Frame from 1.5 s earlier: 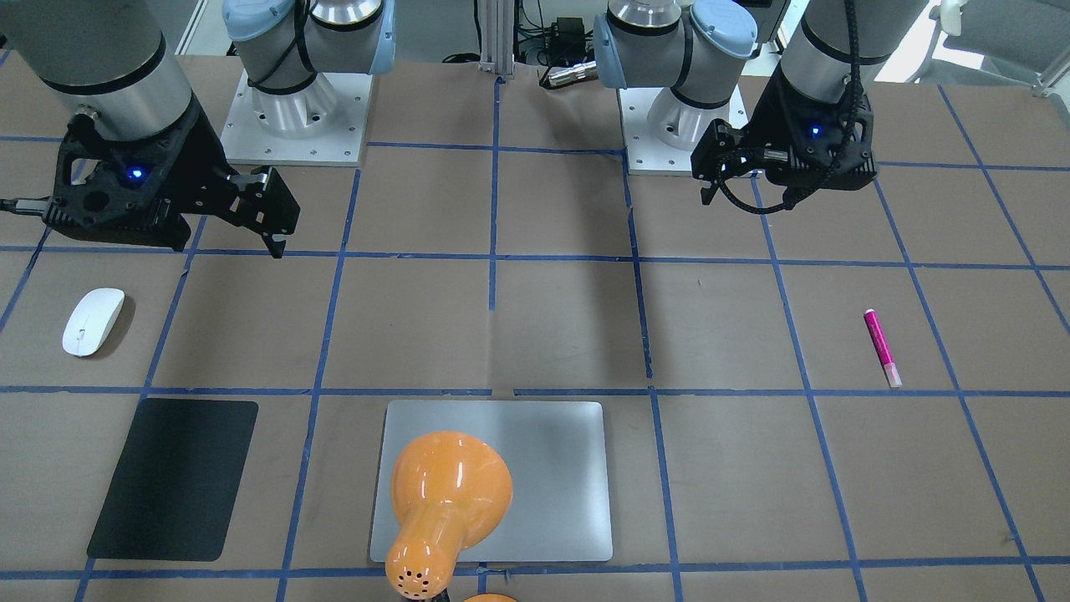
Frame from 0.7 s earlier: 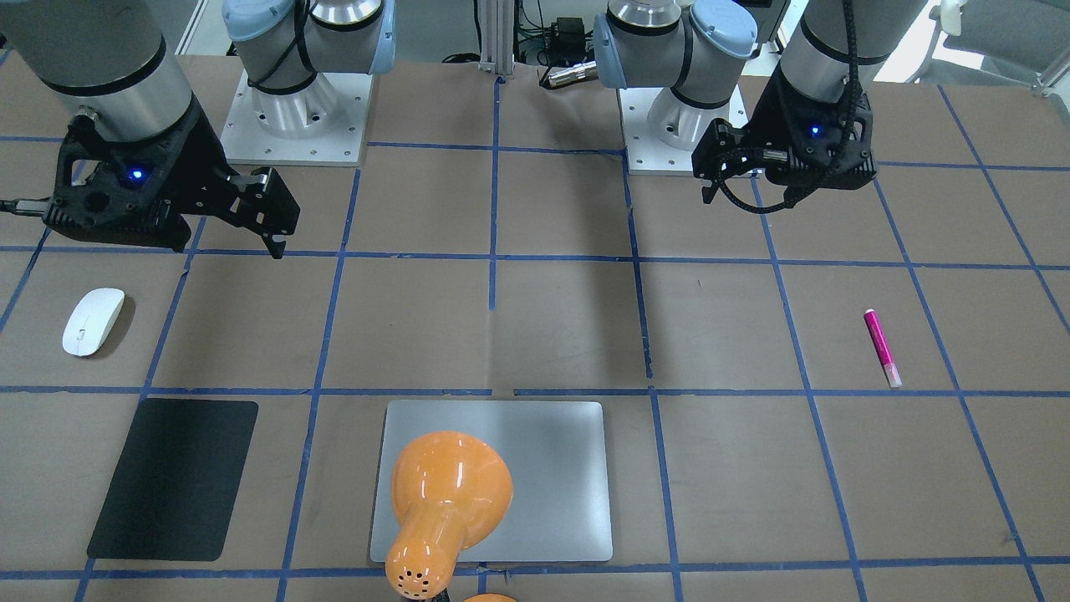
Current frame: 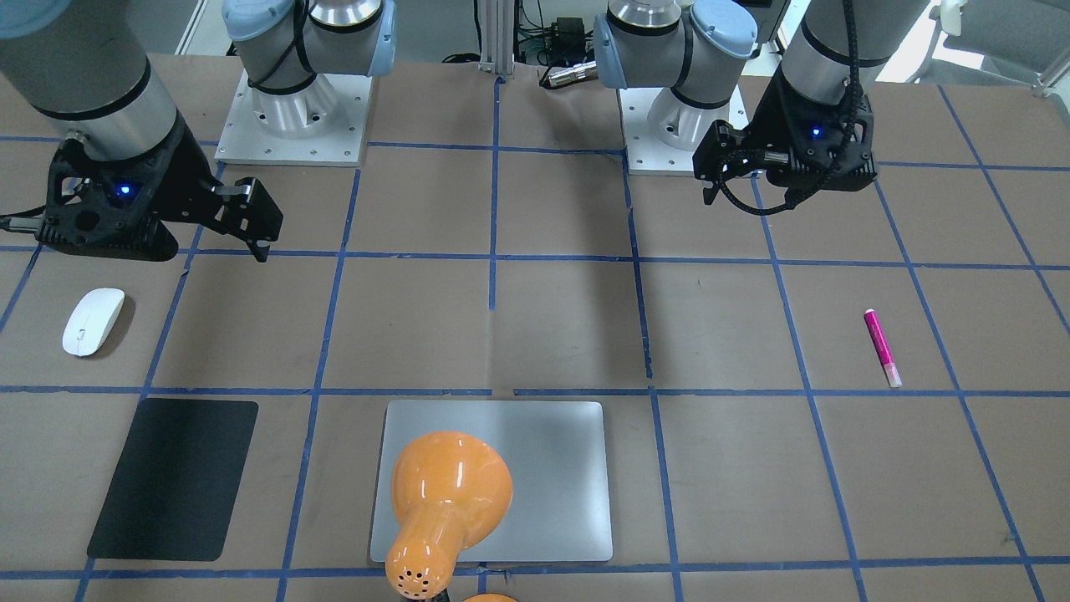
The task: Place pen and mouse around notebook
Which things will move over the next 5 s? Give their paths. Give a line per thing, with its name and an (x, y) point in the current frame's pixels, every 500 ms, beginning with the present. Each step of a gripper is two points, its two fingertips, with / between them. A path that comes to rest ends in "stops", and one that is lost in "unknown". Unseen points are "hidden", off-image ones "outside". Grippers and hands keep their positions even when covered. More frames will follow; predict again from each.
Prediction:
white computer mouse: (94, 321) (94, 321) (94, 321) (94, 321) (94, 321) (94, 321) (94, 321) (79, 338) (54, 367) (106, 413) (161, 460)
robot's left gripper: (783, 206)/(709, 201) (795, 214)/(722, 210) (889, 228)/(823, 231) (956, 287)/(895, 287) (941, 316)/(885, 316) (925, 334)/(875, 336) (920, 350)/(870, 353) (914, 354)/(865, 357) (903, 356)/(866, 357) (893, 356)/(866, 357) (881, 355)/(872, 355)
robot's right gripper: (260, 255)/(173, 248) (152, 286)/(74, 280) (134, 307)/(69, 298) (124, 307)/(61, 305) (124, 313)/(62, 313) (132, 316)/(72, 317) (123, 316)/(80, 317) (107, 319)/(65, 319) (89, 356)/(40, 358) (176, 430)/(128, 431) (198, 456)/(152, 457)

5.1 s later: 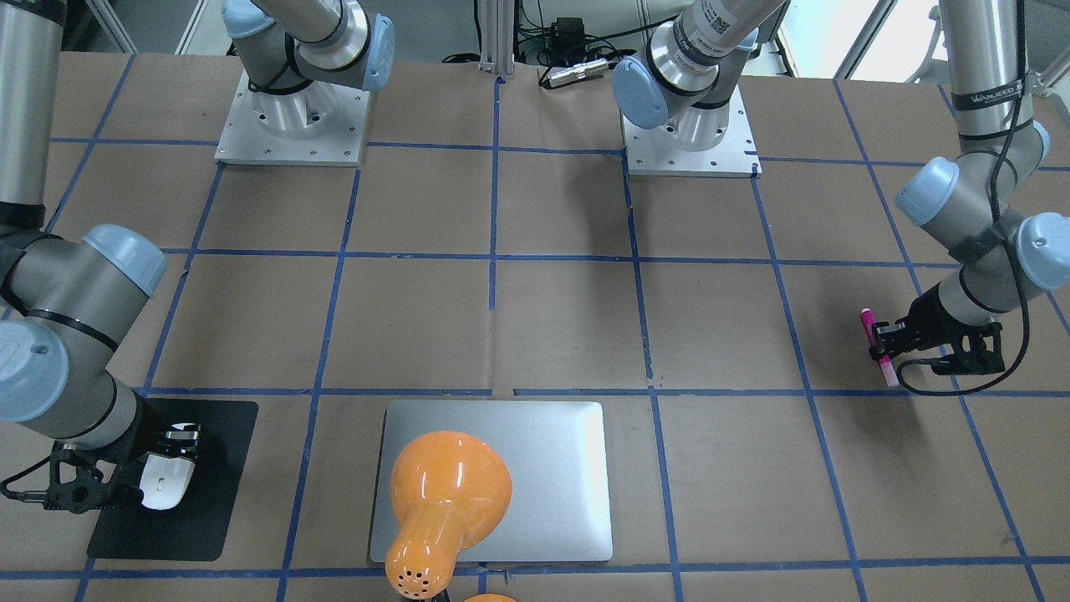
pink pen: (878, 346) (893, 342) (907, 338) (864, 342) (812, 347) (757, 350) (697, 349) (635, 343) (581, 340) (530, 341) (510, 345)
robot's left gripper: (881, 355)/(872, 355) (897, 350)/(887, 351) (915, 348)/(904, 350) (895, 355)/(885, 358) (833, 357)/(823, 361) (765, 356)/(755, 362) (711, 356)/(703, 364) (649, 348)/(643, 357) (584, 341)/(580, 350) (539, 339)/(536, 348) (516, 343)/(514, 353)
robot's right gripper: (201, 457)/(155, 457) (211, 456)/(144, 456) (203, 436)/(127, 438) (304, 314)/(220, 315) (303, 229)/(214, 229) (316, 242)/(230, 244) (316, 245)/(229, 247) (311, 246)/(224, 248) stops

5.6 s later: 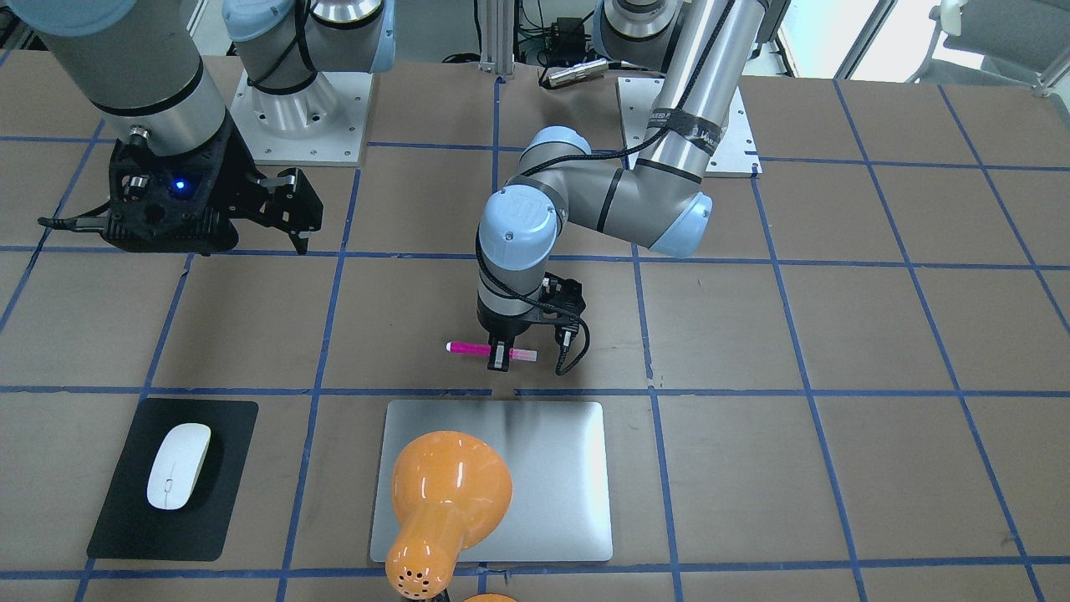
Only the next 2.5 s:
robot's left gripper: (501, 349)/(500, 359) (503, 336)/(495, 369) (542, 337)/(504, 377) (616, 336)/(559, 358) (721, 311)/(653, 322) (750, 277)/(677, 283)

